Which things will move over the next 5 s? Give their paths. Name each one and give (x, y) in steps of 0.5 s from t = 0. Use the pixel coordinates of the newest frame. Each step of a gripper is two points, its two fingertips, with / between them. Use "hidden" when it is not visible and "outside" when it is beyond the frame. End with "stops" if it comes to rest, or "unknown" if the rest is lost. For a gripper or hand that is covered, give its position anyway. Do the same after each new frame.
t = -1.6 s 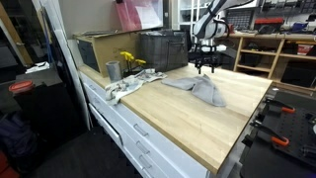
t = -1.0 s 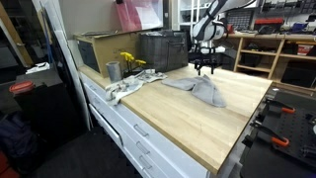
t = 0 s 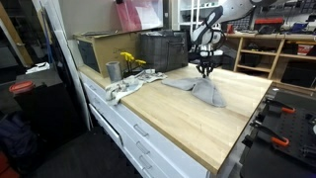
gray towel: (198, 89) (198, 89) (198, 89) (198, 89) (198, 89) (197, 89) (198, 90) (199, 90) (197, 91) (192, 93) (188, 95)
gripper: (208, 78)/(204, 79) (207, 75)/(205, 75) (207, 76)/(206, 76) (204, 77)/(204, 77) (198, 77)/(197, 77) (191, 80)/(191, 80) (183, 84)/(183, 84) (175, 88)/(174, 89) (167, 89)/(167, 89) (162, 83)/(161, 83) (164, 80)/(157, 78)

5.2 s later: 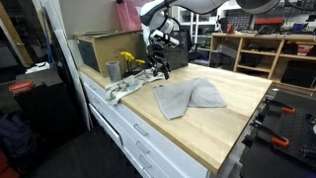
gripper: (166, 80)/(156, 77) (176, 82)/(164, 83) (179, 87)/(169, 89) (173, 90)/(170, 90) (169, 87)/(168, 87) (169, 83)/(166, 84) (185, 77)/(177, 80) (202, 68)/(190, 71) (214, 75)/(202, 78) (211, 83)/(202, 84) (208, 82)/(206, 82)

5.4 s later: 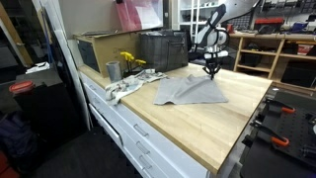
gray towel: (190, 91) (193, 90) (194, 89) (194, 89) (194, 90) (196, 90) (198, 91) stops
gripper: (213, 80)/(213, 80) (221, 77)/(216, 78) (225, 71)/(212, 73) (228, 75)/(215, 78) (227, 91)/(215, 96) (230, 91)/(220, 98) (240, 90)/(230, 98) (239, 80)/(229, 86) (227, 68)/(217, 74) (223, 66)/(213, 72) (196, 58)/(187, 62)

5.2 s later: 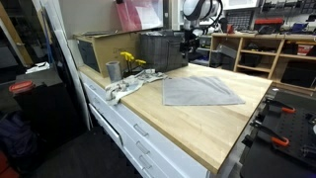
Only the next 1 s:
gripper: (193, 56)/(184, 59) (195, 49)/(186, 51) (196, 46)/(186, 47)

